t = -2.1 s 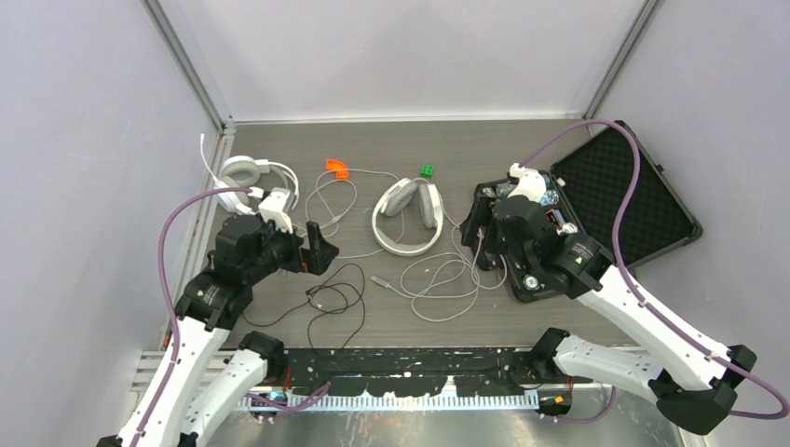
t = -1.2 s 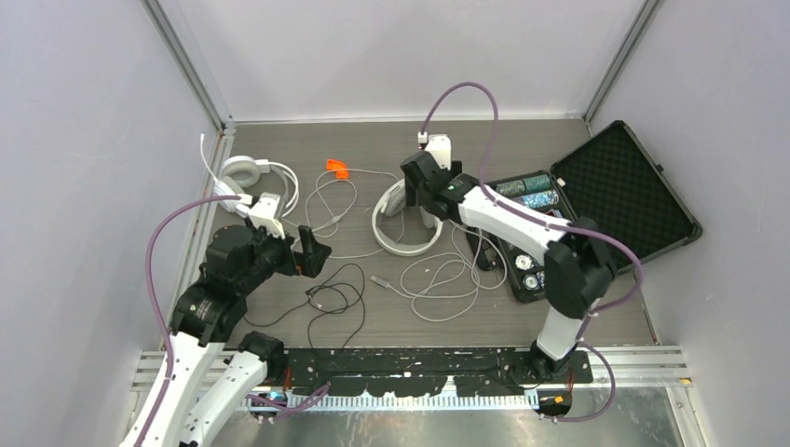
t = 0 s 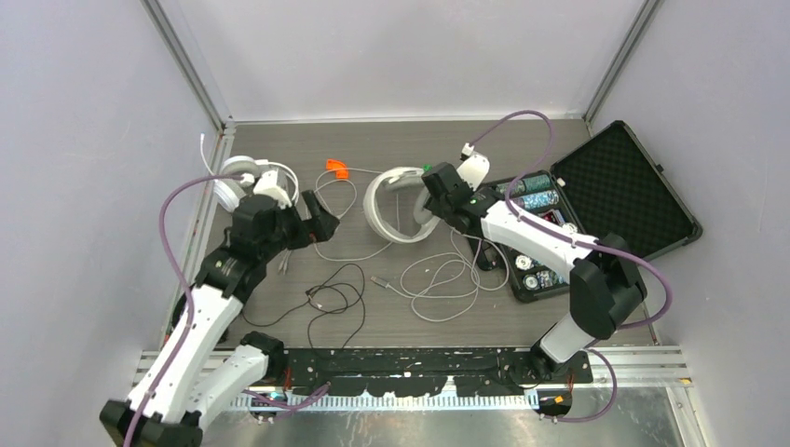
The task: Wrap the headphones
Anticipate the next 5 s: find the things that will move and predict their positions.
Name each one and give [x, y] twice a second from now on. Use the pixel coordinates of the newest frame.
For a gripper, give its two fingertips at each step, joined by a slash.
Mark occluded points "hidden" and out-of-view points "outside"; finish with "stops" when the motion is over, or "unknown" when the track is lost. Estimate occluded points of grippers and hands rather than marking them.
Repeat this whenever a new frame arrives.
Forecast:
white over-ear headphones: [401, 204] [396, 208] [397, 204] [394, 208] [384, 208] [374, 206] [369, 226] [373, 218] [384, 229] [405, 231] [406, 249]
robot's left gripper: [304, 227]/[338, 219] [345, 217]/[373, 205] [357, 219]/[376, 211] [357, 217]/[370, 213] [342, 207]/[355, 206] [327, 196]/[339, 199] [327, 205]/[338, 209] [327, 192]/[338, 197] [337, 197]/[345, 202] [374, 213]/[378, 214] [379, 223]/[382, 225]
robot's right gripper: [434, 201]/[447, 207] [429, 205]/[441, 211] [428, 203]/[440, 210] [422, 206]/[440, 216] [429, 209]/[455, 209] [440, 242]/[462, 222] [429, 263]/[445, 237] [428, 269]/[438, 252] [419, 262]/[420, 260] [389, 240]/[389, 240] [386, 229]/[386, 229]

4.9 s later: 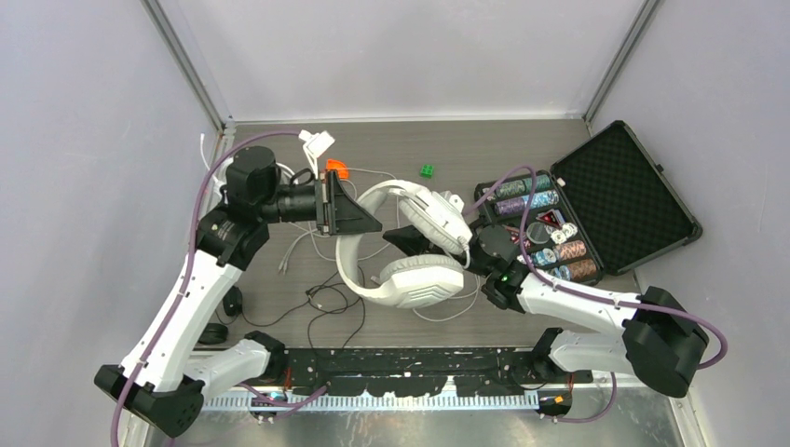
white over-ear headphones: [406, 243] [407, 269] [387, 290] [369, 290] [361, 269] [360, 243] [363, 223] [365, 210] [368, 206] [371, 201] [380, 201]
light grey headphone cable: [442, 279] [440, 279] [437, 279] [435, 279] [434, 278] [430, 274] [424, 268] [422, 264] stops
robot's left gripper: [378, 224]/[381, 225] [387, 243]/[389, 246] [369, 262]/[373, 270] [346, 250]/[353, 260] [332, 238]/[341, 246] [322, 224]/[334, 228] [312, 212]/[325, 213] [315, 204]/[327, 202] [318, 201]/[329, 199] [323, 203]/[333, 200] [330, 197]/[339, 194]
robot's right gripper: [385, 232]/[385, 232] [387, 217]/[387, 217] [413, 225]/[413, 225] [425, 244]/[425, 244] [398, 249]/[398, 249] [370, 254]/[371, 252] [369, 270]/[370, 268] [374, 286]/[375, 283] [380, 296]/[383, 287] [380, 295]/[384, 281] [385, 292]/[387, 288]

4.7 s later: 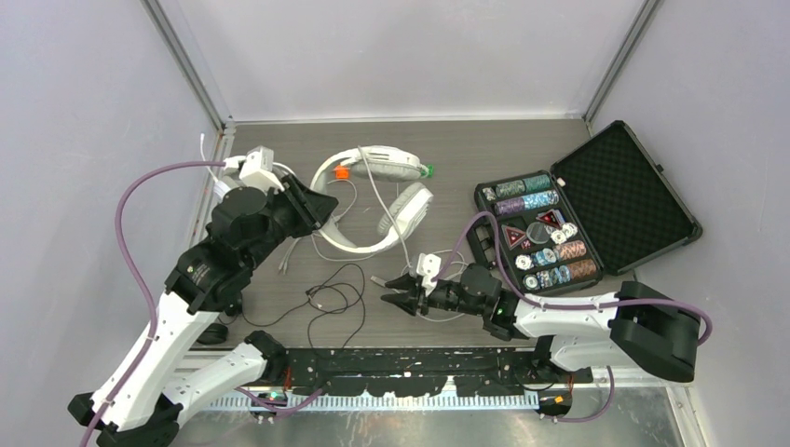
white over-ear headphones: [373, 199] [386, 203] [400, 219] [409, 255] [404, 271] [392, 243] [380, 192] [385, 177] [389, 179] [398, 234] [392, 263]
light grey headphone cable: [418, 259] [421, 259] [424, 263] [426, 278] [424, 285] [419, 276] [412, 260] [410, 253] [412, 253] [418, 268] [420, 274]
robot's left gripper: [325, 201]/[335, 198] [334, 196]/[343, 193] [358, 208]/[366, 209] [374, 240]/[380, 243] [368, 254]/[374, 260] [364, 229]/[372, 232] [338, 185]/[345, 184] [344, 173]/[351, 171] [331, 165]/[339, 165] [368, 227]/[373, 230] [357, 243]/[362, 249]
robot's right gripper: [381, 295]/[384, 284] [387, 286]/[388, 285] [396, 265]/[396, 265] [412, 238]/[412, 238] [423, 252]/[423, 252] [418, 256]/[418, 256] [405, 253]/[406, 251] [403, 278]/[406, 274] [422, 257]/[422, 257] [421, 228]/[421, 228] [431, 233]/[431, 233]

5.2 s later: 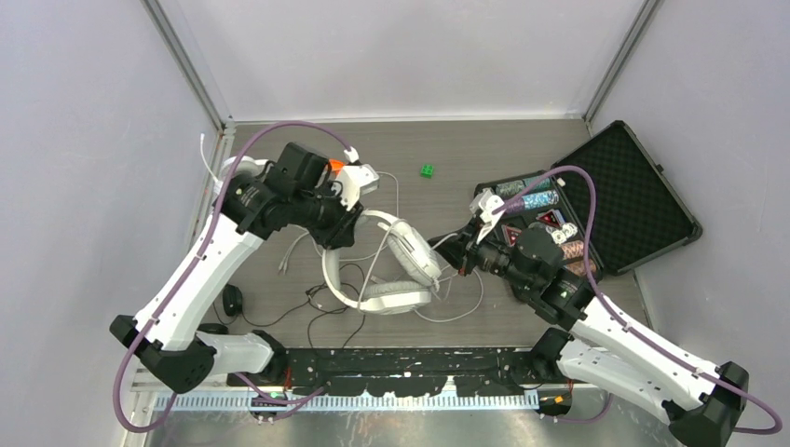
white over-ear headphones: [384, 263] [382, 267] [380, 271] [376, 267] [370, 255] [365, 242] [367, 223] [370, 204] [373, 195] [374, 193] [372, 177]
light grey headphone cable: [420, 274] [422, 276] [424, 278] [424, 277] [422, 273] [419, 268] [413, 259] [408, 249] [403, 243] [400, 241] [401, 233]
robot's left gripper: [349, 236]/[354, 243] [352, 222]/[355, 230] [360, 221]/[363, 230] [360, 219]/[361, 228] [353, 212]/[355, 220] [331, 205]/[336, 211] [321, 204]/[328, 207] [320, 196]/[328, 196] [321, 195]/[329, 194] [324, 194]/[331, 193] [324, 189]/[331, 187]
robot's right gripper: [430, 239]/[430, 239] [433, 247]/[433, 247] [426, 251]/[426, 251] [422, 246]/[422, 246] [410, 252]/[410, 252] [387, 238]/[387, 238] [377, 243]/[377, 243] [378, 255]/[379, 255] [363, 258]/[363, 258] [353, 260]/[353, 260] [380, 269]/[382, 267]

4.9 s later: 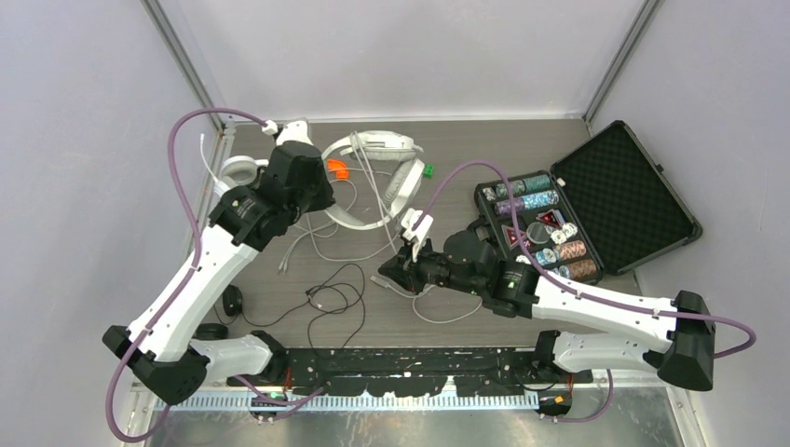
white over-ear headphones: [372, 178] [375, 170] [365, 161] [352, 150] [360, 158] [372, 241] [366, 268] [361, 273] [362, 266] [361, 264] [363, 257]
light grey headphone cable: [401, 233] [399, 228] [397, 226] [399, 231] [402, 236] [414, 269] [417, 285] [419, 292] [419, 293] [417, 292] [413, 286]
robot's left gripper: [324, 190]/[331, 188] [327, 184]/[334, 183] [319, 177]/[326, 175] [300, 163]/[308, 162] [310, 166]/[318, 165] [343, 216]/[347, 221] [353, 221]/[355, 229] [352, 221]/[353, 228] [352, 210]/[353, 218] [348, 209]/[349, 216] [341, 207]/[344, 214]
robot's right gripper: [380, 269]/[381, 267] [380, 279]/[383, 274] [389, 274]/[389, 274] [395, 268]/[395, 268] [398, 266]/[398, 266] [412, 249]/[412, 249] [412, 258]/[412, 258] [410, 273]/[410, 273] [406, 277]/[406, 277] [393, 263]/[393, 263] [386, 253]/[386, 253]

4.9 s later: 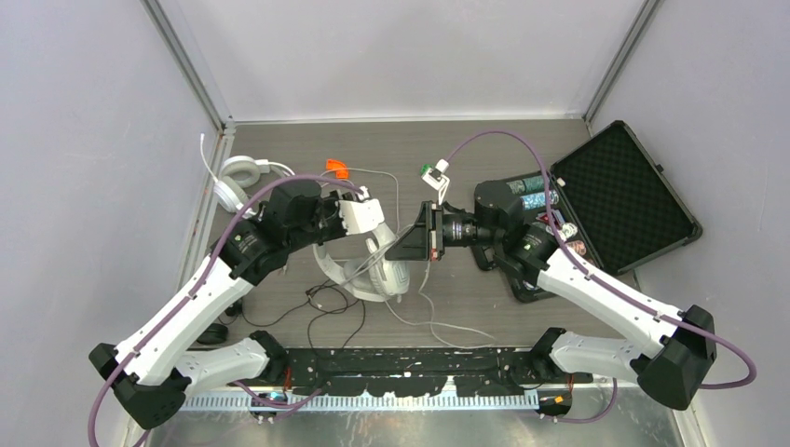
white over-ear headphones: [363, 258] [362, 252] [362, 242] [366, 224] [367, 205] [367, 185] [368, 167] [369, 166] [367, 162] [368, 164] [376, 187]
light grey headphone cable: [413, 285] [411, 288] [408, 289] [406, 279] [403, 267] [399, 255] [395, 244] [389, 242] [390, 238] [394, 238] [399, 246]
robot's left gripper: [343, 207]/[346, 214] [332, 210]/[336, 216] [324, 213]/[329, 218] [325, 204]/[332, 207] [330, 193]/[336, 195] [319, 180]/[326, 179] [321, 177]/[327, 176] [324, 176]/[330, 175] [320, 181]/[326, 179] [322, 171]/[328, 170] [332, 183]/[337, 183]
robot's right gripper: [386, 254]/[387, 254] [382, 247]/[382, 247] [376, 238]/[376, 238] [366, 248]/[366, 248] [376, 255]/[376, 254] [380, 267]/[380, 267] [371, 285]/[371, 285] [362, 309]/[362, 309] [402, 285]/[402, 285] [410, 292]/[410, 292] [415, 277]/[415, 277]

